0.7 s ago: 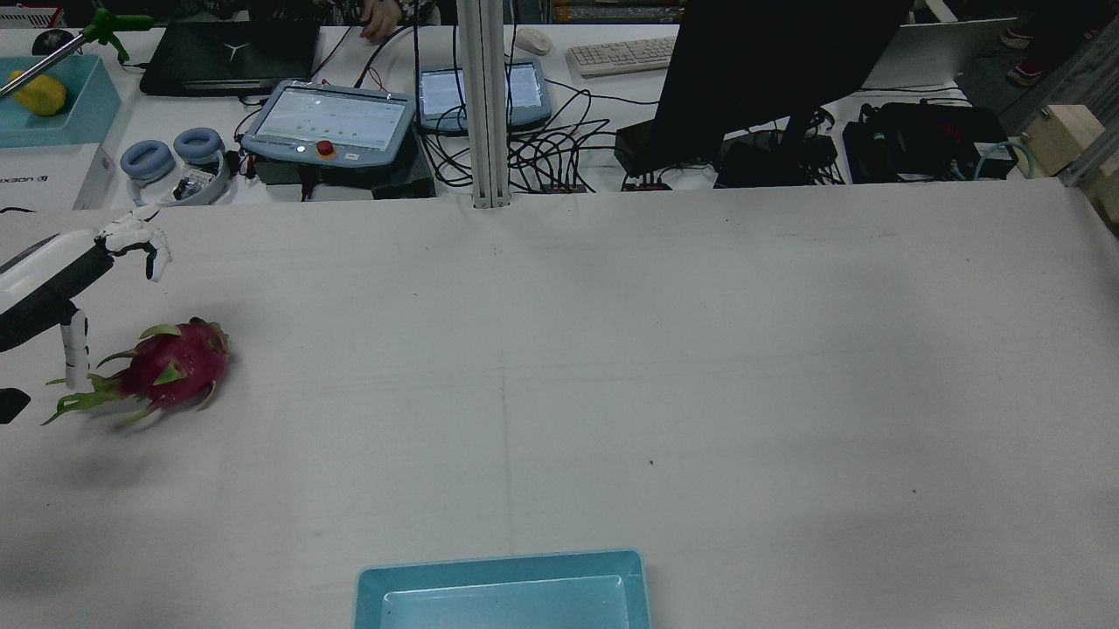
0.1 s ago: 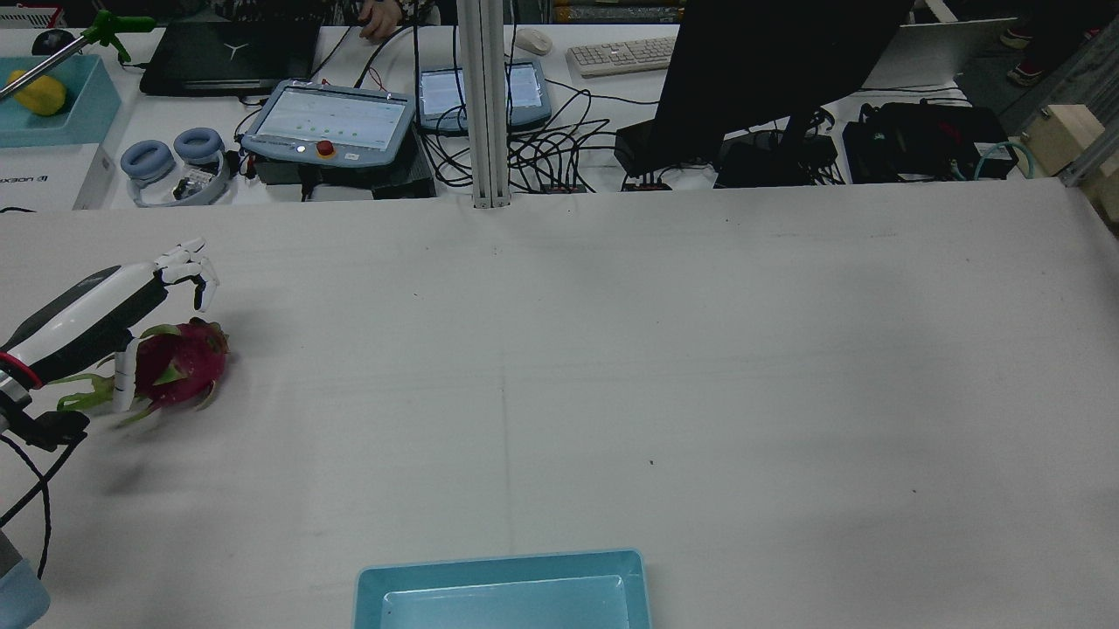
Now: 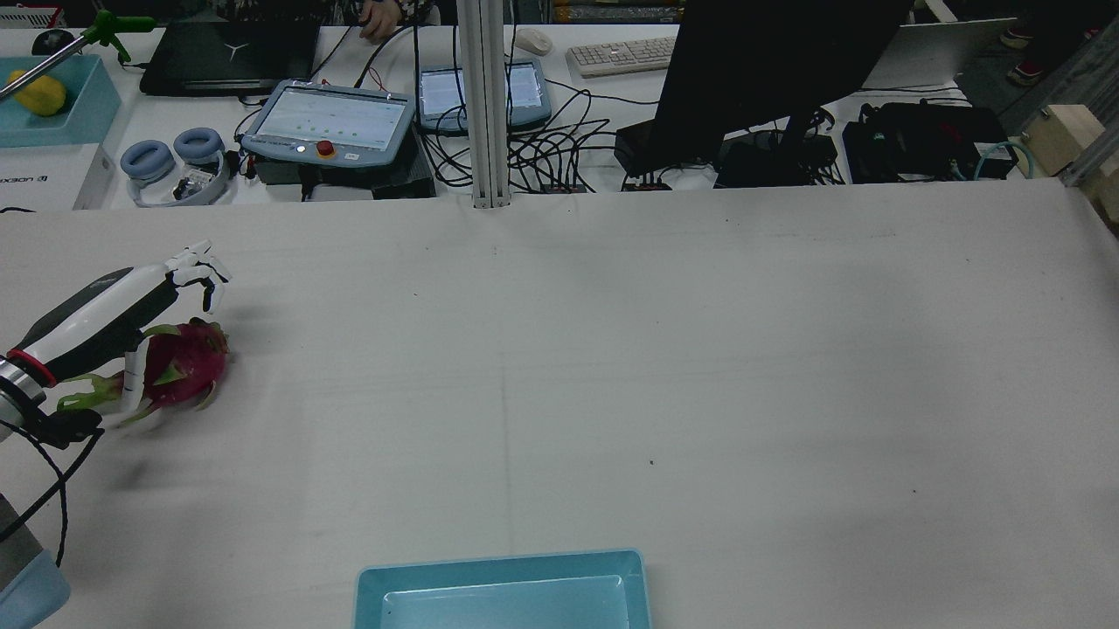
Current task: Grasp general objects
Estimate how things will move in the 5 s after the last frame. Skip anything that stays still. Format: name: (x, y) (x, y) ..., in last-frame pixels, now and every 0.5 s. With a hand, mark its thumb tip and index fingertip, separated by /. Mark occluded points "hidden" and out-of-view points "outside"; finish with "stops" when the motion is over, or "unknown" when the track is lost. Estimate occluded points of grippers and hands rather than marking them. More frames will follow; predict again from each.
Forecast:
pink dragon fruit: (170, 367) (170, 367) (170, 367) (170, 367) (170, 367) (173, 367) (175, 367) (172, 369) (182, 378) (245, 378) (308, 379)
five-fingered robot hand: (129, 412)/(210, 311) (138, 417)/(219, 318) (146, 421)/(228, 326) (144, 421)/(227, 331) (139, 420)/(223, 334) (141, 421)/(226, 336) (138, 418)/(227, 337) (139, 420)/(220, 340) (158, 430)/(214, 347) (211, 435)/(277, 346) (264, 440)/(340, 345)

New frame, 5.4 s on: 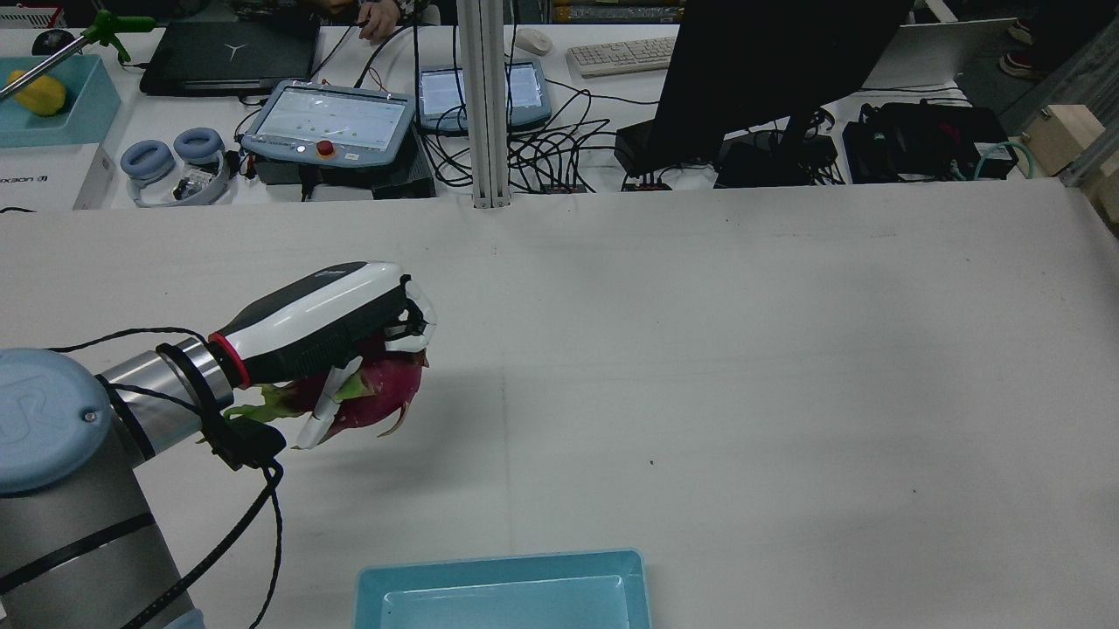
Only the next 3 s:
pink dragon fruit: (355, 379) (520, 517) (575, 565) (564, 601) hidden hidden (530, 627)
five-fingered robot hand: (304, 444)/(388, 344) (448, 574)/(559, 486) (489, 618)/(608, 538) (492, 625)/(608, 588) (491, 627)/(623, 627) (483, 627)/(631, 627) (459, 575)/(580, 546)

